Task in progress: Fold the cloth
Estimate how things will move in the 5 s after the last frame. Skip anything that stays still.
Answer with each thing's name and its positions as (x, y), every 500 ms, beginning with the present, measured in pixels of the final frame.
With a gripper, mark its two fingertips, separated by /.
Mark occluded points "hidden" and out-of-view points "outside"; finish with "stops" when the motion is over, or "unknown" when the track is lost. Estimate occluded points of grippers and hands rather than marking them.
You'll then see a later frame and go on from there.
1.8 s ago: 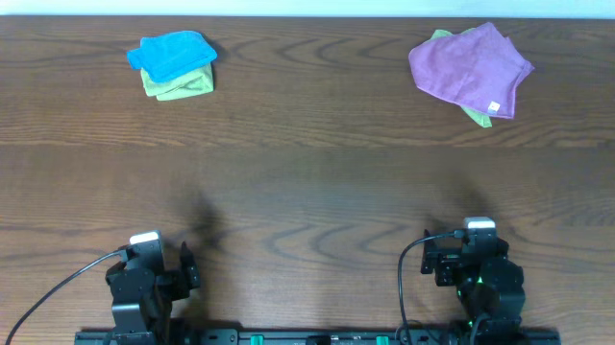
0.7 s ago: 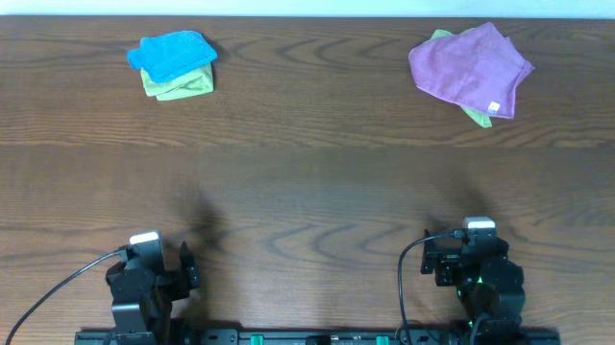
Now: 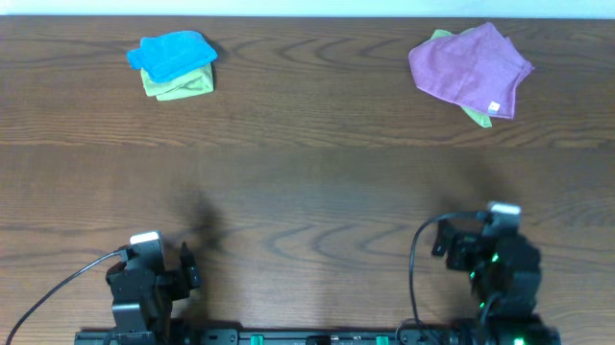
purple cloth with white tag: (468, 71) (468, 71) (468, 71) (467, 69) (465, 65) (465, 61) (464, 60) (439, 89) (392, 168) (345, 247) (339, 197)
robot's right gripper: (443, 215)/(493, 222) (484, 113)/(534, 130) (471, 79)/(513, 93) (463, 85)/(502, 98) (478, 96)/(478, 96) (494, 74)/(494, 74) (497, 36)/(497, 36) (431, 78)/(431, 78) (368, 220)/(368, 220) (350, 258)/(350, 258) (354, 125)/(399, 111)

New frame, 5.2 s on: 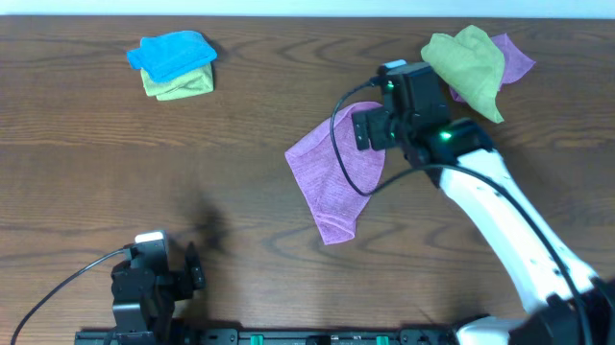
purple cloth with white tag: (340, 167) (340, 167) (340, 167) (340, 167) (340, 167) (347, 172) (363, 185) stops
robot's left gripper: (142, 252)/(191, 245) (152, 249)/(200, 245) (152, 249)/(200, 244) (152, 249)/(200, 244) (152, 249)/(200, 244) (152, 249)/(200, 244) (172, 247)/(218, 247) (194, 241)/(235, 246) (223, 233)/(257, 227) (283, 221)/(309, 210) (303, 235)/(331, 218)
robot's right gripper: (358, 126)/(406, 116) (345, 208)/(378, 211) (344, 211)/(369, 219) (343, 205)/(363, 211) (343, 207)/(361, 213) (360, 206)/(360, 206) (411, 223)/(416, 224) (425, 222)/(469, 233) (408, 210)/(446, 227) (412, 207)/(448, 225) (408, 207)/(442, 225)

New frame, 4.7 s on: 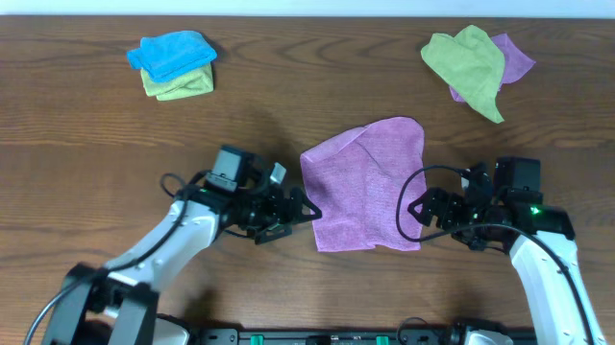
purple cloth with white tag: (366, 188) (367, 187) (368, 187) (365, 187) (353, 186) (346, 186) (344, 187) (339, 185) (329, 178) (332, 204) (331, 192)
robot's left gripper: (294, 230)/(322, 216) (313, 239)/(341, 220) (327, 241)/(352, 224) (331, 233)/(332, 233) (307, 219)/(308, 219) (287, 221)/(288, 221) (287, 222)/(288, 221) (287, 220)/(287, 220) (273, 200)/(274, 199) (264, 236)/(265, 236) (265, 200)/(265, 199)
robot's right gripper: (410, 207)/(445, 225) (406, 206)/(440, 225) (404, 207)/(437, 225) (403, 210)/(436, 229) (394, 235)/(419, 252) (391, 229)/(414, 245) (372, 227)/(390, 240) (381, 241)/(381, 241) (386, 199)/(386, 199) (390, 236)/(390, 236) (390, 196)/(390, 196)

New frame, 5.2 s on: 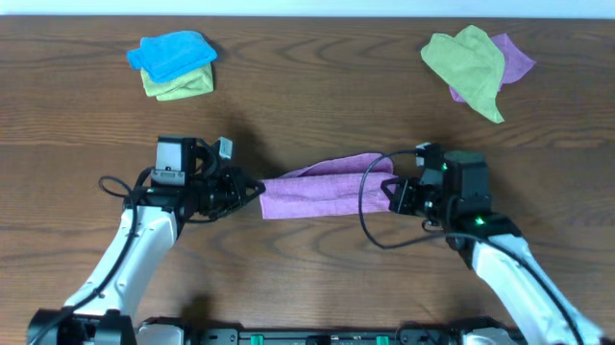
purple cloth with white tag: (331, 188) (331, 186) (330, 185) (329, 185) (329, 185) (329, 185) (329, 185) (328, 185) (325, 184) (316, 183) (301, 184)
robot's left gripper: (261, 187)/(262, 186) (263, 171)/(264, 171) (261, 172)/(263, 170) (252, 160)/(266, 152) (283, 167)/(283, 167) (281, 176)/(282, 176) stops
robot's right gripper: (384, 184)/(384, 184) (382, 173)/(382, 173) (383, 168)/(395, 170) (382, 161)/(406, 165) (384, 178)/(414, 194) (381, 187)/(409, 205) (382, 193)/(403, 213) (368, 173)/(385, 189) (372, 176)/(372, 176) (340, 168)/(340, 168) (304, 174)/(304, 174)

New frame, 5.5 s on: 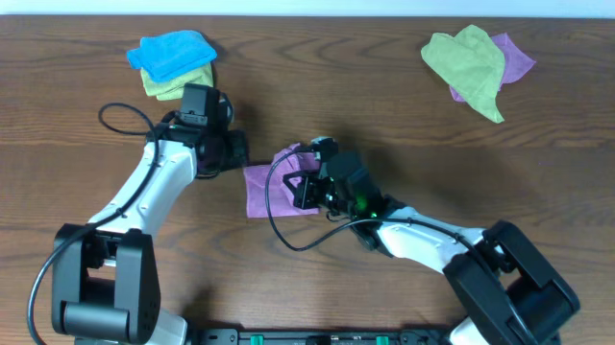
purple cloth with white tag: (286, 185) (274, 185) (267, 186) (267, 186) (268, 187) (265, 188) stops
robot's left gripper: (242, 155)/(242, 155) (222, 157)/(222, 156) (202, 151)/(203, 151) (196, 147)/(197, 147) (194, 149)/(194, 148) (194, 149)/(194, 148) (181, 150)/(181, 149) (165, 144)/(175, 140) (181, 172)/(200, 162) (211, 208)/(228, 190) (219, 227)/(239, 197)
robot's right gripper: (284, 178)/(284, 178) (262, 179)/(264, 179) (238, 196)/(252, 193) (228, 199)/(241, 194) (251, 177)/(264, 174) (229, 177)/(243, 174) (213, 198)/(227, 193) (226, 183)/(244, 174) (317, 179)/(355, 161) (396, 221)/(441, 214) (405, 222)/(449, 223)

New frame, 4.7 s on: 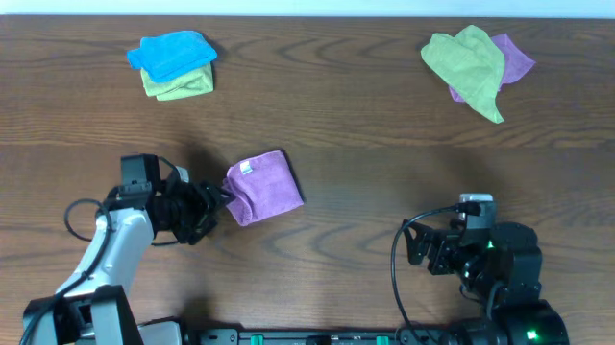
purple cloth with white tag: (262, 188) (262, 188) (266, 187) (275, 170) (236, 46) (214, 29) (195, 39) (177, 49) stops
robot's left gripper: (216, 222)/(234, 197) (222, 223)/(242, 194) (247, 209)/(266, 187) (261, 178)/(261, 178) (224, 35)/(224, 34) (177, 9)/(177, 8) (176, 30)/(177, 30) (169, 67)/(169, 66) (153, 79)/(170, 63) (137, 92)/(167, 66) (115, 67)/(149, 40)

